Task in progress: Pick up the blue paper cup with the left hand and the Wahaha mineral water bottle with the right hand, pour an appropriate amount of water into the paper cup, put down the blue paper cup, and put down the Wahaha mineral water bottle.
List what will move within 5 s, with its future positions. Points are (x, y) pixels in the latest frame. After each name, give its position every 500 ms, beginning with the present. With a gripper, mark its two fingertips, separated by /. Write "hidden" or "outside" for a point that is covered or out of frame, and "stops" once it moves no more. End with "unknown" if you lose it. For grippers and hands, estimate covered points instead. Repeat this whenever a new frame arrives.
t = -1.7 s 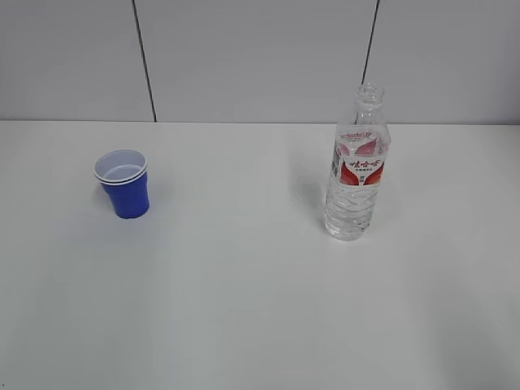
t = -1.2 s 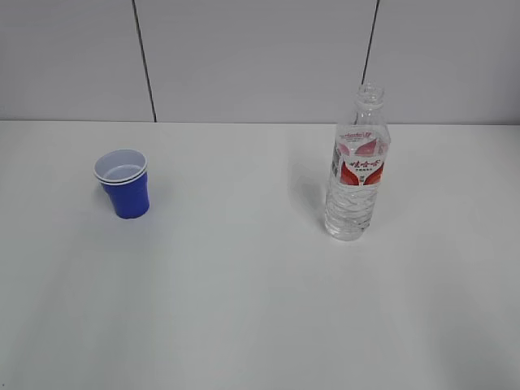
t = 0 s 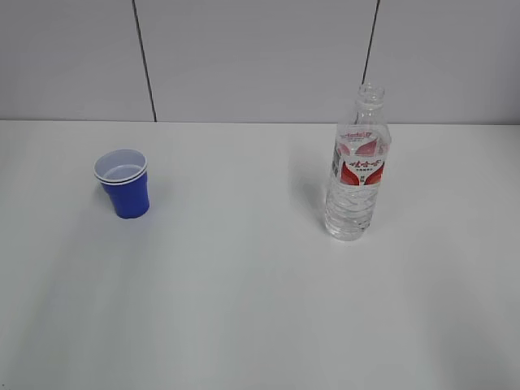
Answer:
robot's left gripper: outside outside outside/(33, 65) (36, 122)/(78, 128) (57, 178)/(97, 185) (74, 200)/(110, 208) (97, 205)/(132, 214) (102, 200)/(136, 207) (102, 199)/(138, 207) (105, 192)/(141, 198) (109, 188)/(145, 194)

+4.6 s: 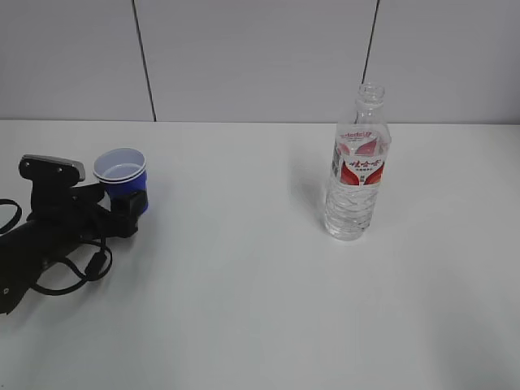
blue paper cup: (123, 182) (123, 182) (123, 181) (123, 181) (123, 180) (125, 180) (127, 180) (135, 145) (158, 144) (151, 157) (149, 157)
robot's left gripper: (106, 192)/(142, 199) (111, 184)/(146, 191) (115, 192)/(149, 198) (115, 191)/(150, 196) (118, 183)/(152, 188) (122, 184)/(148, 188) (126, 184)/(150, 189) (138, 147)/(162, 155) (165, 141)/(185, 158) (157, 156)/(177, 172) (157, 155)/(176, 170)

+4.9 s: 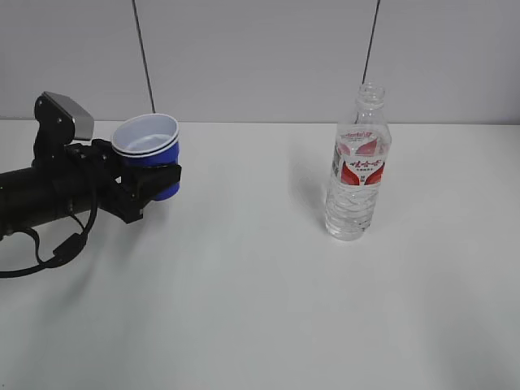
blue paper cup: (149, 157) (148, 155) (147, 155) (147, 155) (147, 154) (147, 154) (148, 153) (148, 152) (147, 150) (146, 144) (146, 142)
robot's left gripper: (157, 155)/(177, 170) (156, 155)/(176, 169) (156, 154)/(175, 168) (156, 154)/(175, 168) (156, 154)/(175, 168) (156, 152)/(176, 165) (157, 151)/(176, 165) (156, 151)/(176, 164) (156, 149)/(176, 162) (157, 142)/(177, 155) (157, 142)/(177, 155)
robot's right gripper: outside outside outside outside (490, 23)/outside (402, 110)/(452, 85) (379, 137)/(425, 116) (383, 160)/(429, 147) (368, 194)/(410, 179) (361, 193)/(409, 176) (347, 195)/(393, 179)

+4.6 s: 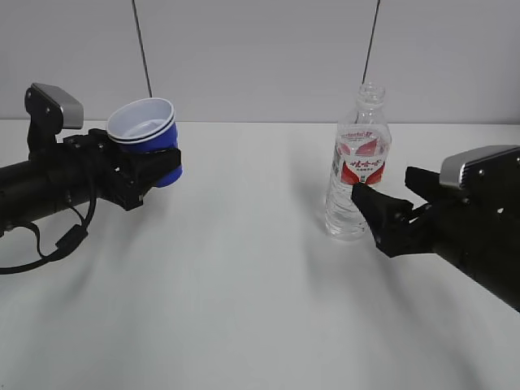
robot's right gripper: (355, 192)/(403, 174) (345, 194)/(391, 178) (347, 178)/(393, 166) (342, 176)/(387, 165) (336, 175)/(379, 164) (342, 172)/(386, 162) (333, 181)/(374, 170) (336, 180)/(377, 173) (339, 173)/(379, 169) (335, 179)/(375, 174) (332, 185)/(374, 172)

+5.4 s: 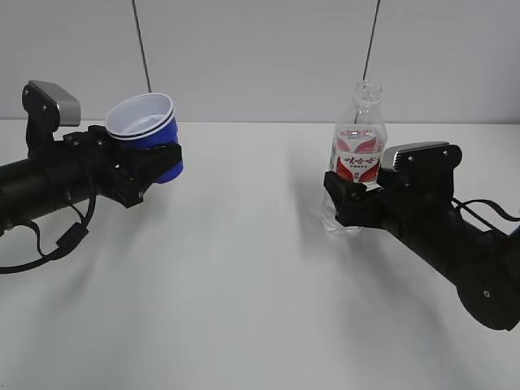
blue paper cup: (146, 138) (146, 138) (146, 139) (147, 139) (147, 139) (155, 142) (163, 146) (179, 153) (201, 160) (220, 173) (240, 174)
clear Wahaha water bottle: (355, 163) (355, 161) (355, 161) (354, 160) (352, 161) (352, 161) (352, 161) (353, 160) (357, 158) (368, 136) (375, 105)
robot's left gripper: (157, 137)/(177, 150) (157, 137)/(177, 150) (158, 138)/(177, 151) (158, 138)/(177, 151) (158, 138)/(178, 151) (158, 138)/(178, 151) (165, 141)/(184, 156) (188, 153)/(206, 169) (209, 160)/(228, 177) (224, 170)/(242, 186) (249, 175)/(266, 193)
robot's right gripper: (333, 180)/(375, 169) (332, 177)/(374, 168) (332, 176)/(374, 166) (330, 177)/(366, 168) (331, 178)/(362, 169) (332, 177)/(360, 169) (332, 177)/(360, 169) (332, 177)/(360, 169) (340, 174)/(369, 162) (350, 150)/(381, 138) (359, 117)/(392, 99)

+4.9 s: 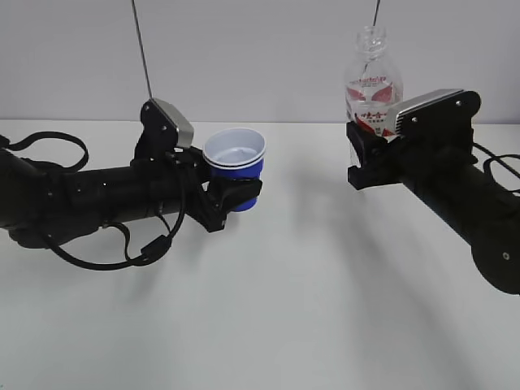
blue paper cup: (236, 169) (256, 187) (282, 176) (283, 183) (283, 186) (271, 181) (273, 184) (275, 187) stops
clear Wahaha water bottle: (375, 110) (376, 90) (375, 91) (371, 96) (370, 94) (369, 90) (366, 92) (364, 94) (361, 96) (358, 97) (354, 100)
robot's left gripper: (242, 168)/(259, 186) (260, 188)/(278, 206) (287, 177)/(305, 195) (286, 182)/(304, 201) (285, 185)/(303, 204) (275, 181)/(293, 199) (281, 185)/(297, 205) stops
robot's right gripper: (357, 125)/(389, 110) (362, 108)/(394, 84) (364, 111)/(392, 82) (365, 112)/(391, 80) (366, 112)/(390, 79) (367, 108)/(389, 75) (367, 111)/(385, 77) (367, 112)/(384, 78) (367, 112)/(382, 78) (366, 113)/(379, 78) (366, 113)/(377, 79)

